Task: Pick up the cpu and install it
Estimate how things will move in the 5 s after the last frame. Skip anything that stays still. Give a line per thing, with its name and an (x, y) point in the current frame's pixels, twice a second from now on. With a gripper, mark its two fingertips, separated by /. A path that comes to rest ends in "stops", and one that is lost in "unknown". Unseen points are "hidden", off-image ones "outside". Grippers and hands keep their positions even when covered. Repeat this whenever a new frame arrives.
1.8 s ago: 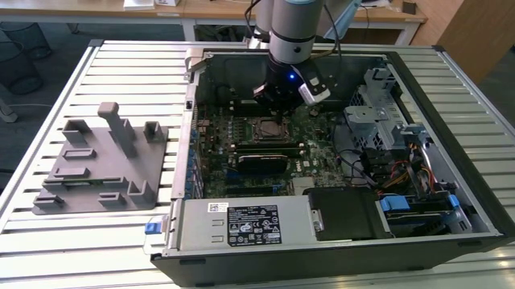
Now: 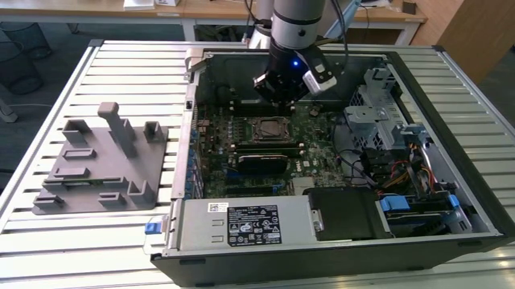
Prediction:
gripper: (279, 118)/(278, 118) (279, 119)/(279, 119) (279, 120)/(279, 120) (280, 122)/(279, 122) (280, 121)/(279, 121) (280, 125)/(280, 125) (279, 129)/(279, 129) (277, 129)/(276, 130) (276, 133)/(276, 133) (275, 137)/(274, 137) (270, 138)/(269, 138)

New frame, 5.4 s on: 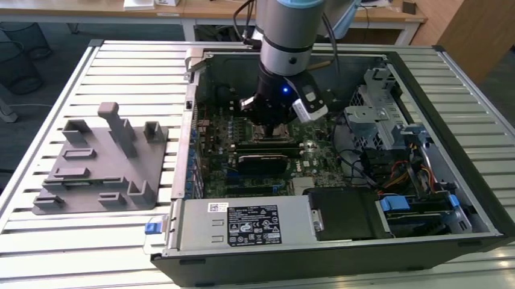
gripper: (268, 140)/(267, 140) (267, 142)/(266, 142) (264, 143)/(263, 143) (259, 144)/(259, 144) (259, 146)/(258, 146) (258, 146)/(257, 146) stops

